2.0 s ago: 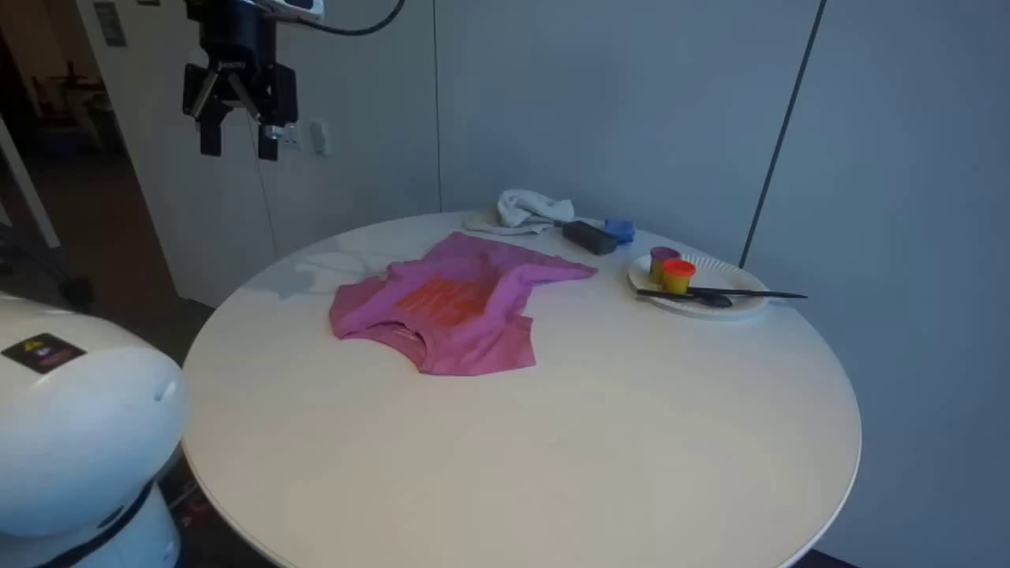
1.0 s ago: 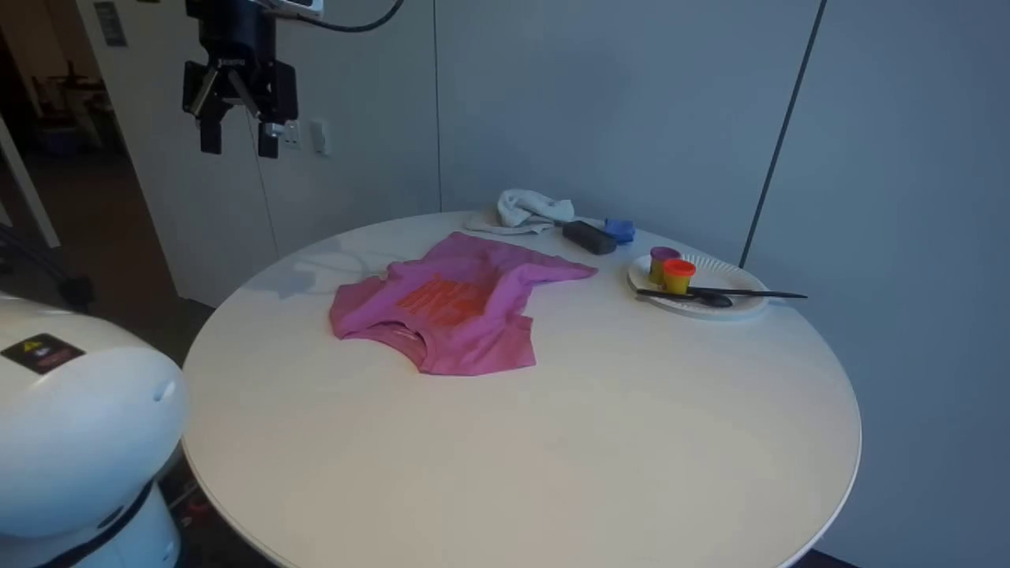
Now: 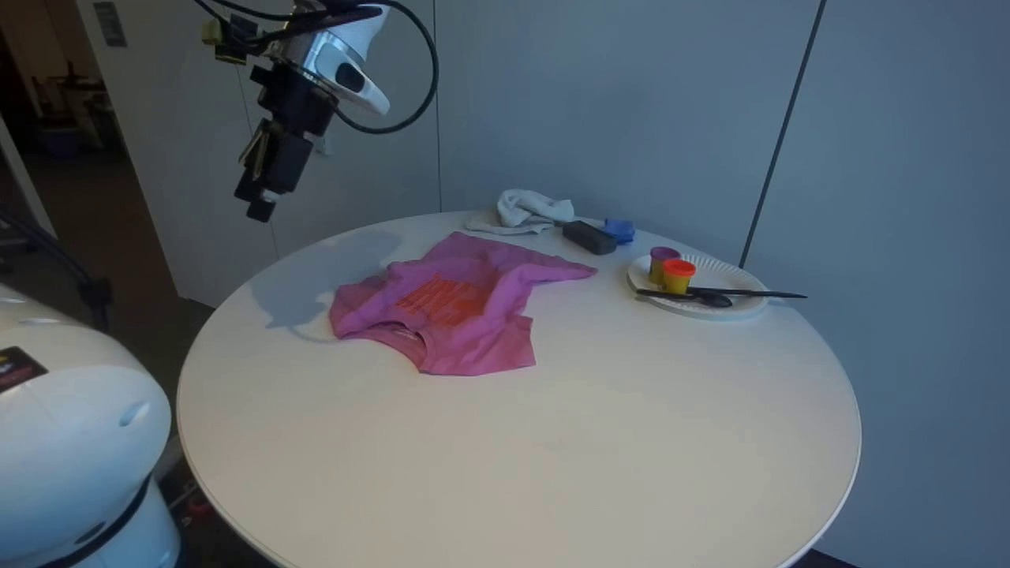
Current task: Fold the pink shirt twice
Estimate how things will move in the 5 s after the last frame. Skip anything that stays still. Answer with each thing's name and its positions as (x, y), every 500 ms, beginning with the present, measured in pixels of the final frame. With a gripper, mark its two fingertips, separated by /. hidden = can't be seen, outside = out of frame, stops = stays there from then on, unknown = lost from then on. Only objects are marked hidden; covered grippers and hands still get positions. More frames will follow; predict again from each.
pink shirt: (453, 303) (453, 303) (453, 303) (453, 303) (453, 303) (453, 303) (453, 301) (454, 299) (457, 294) (461, 288) (464, 284)
gripper: (260, 220)/(247, 202) (278, 228)/(260, 215) (356, 226)/(326, 219) (398, 276)/(366, 260) (405, 310)/(374, 293) (394, 340)/(369, 323) (380, 335)/(368, 326) (371, 316)/(368, 314) (375, 216)/(372, 217) (443, 192)/(438, 194) (448, 243)/(443, 244)

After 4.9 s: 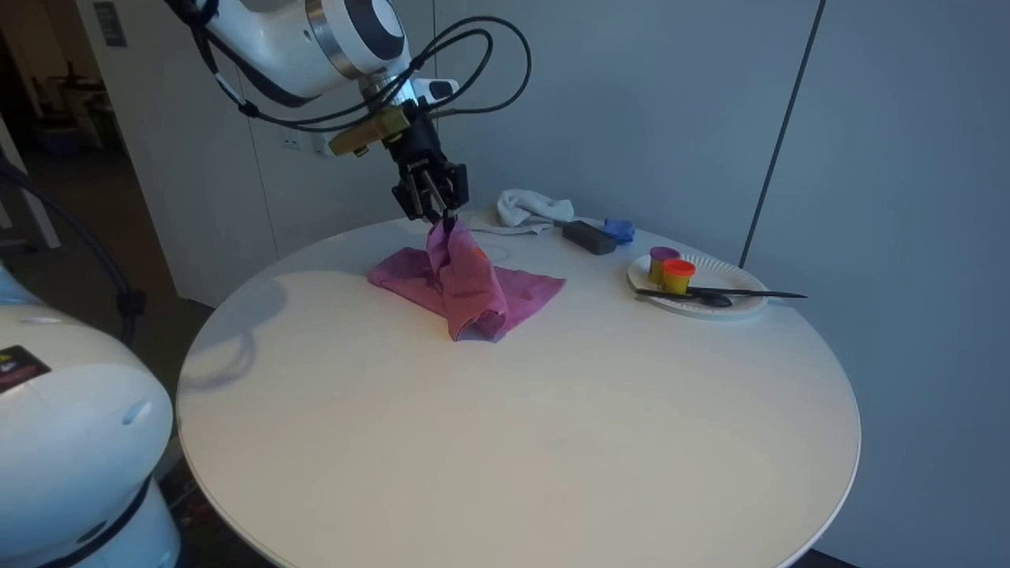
gripper: (453, 232)/(447, 233) (438, 264)/(431, 266) (454, 237)/(425, 249) (397, 205)/(358, 214) (399, 230)/(358, 229) (384, 224)/(338, 226) (390, 249)/(343, 248) (401, 253)/(355, 253) (419, 264)/(374, 263) (414, 263)/(385, 262) (402, 258)/(398, 258)

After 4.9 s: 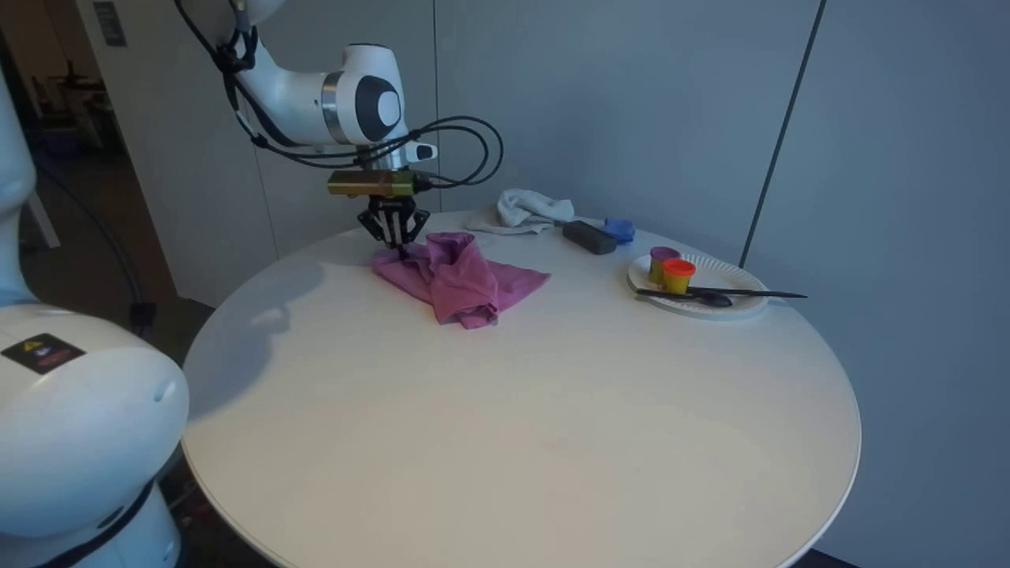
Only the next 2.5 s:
pink shirt: (456, 276) (426, 266) (431, 278) (439, 290) (447, 291) (453, 292)
gripper: (403, 260)/(398, 259) (387, 209)/(383, 209) (422, 214)/(418, 215) (443, 257)/(439, 258) (477, 265)/(466, 268) (488, 247)/(450, 257)

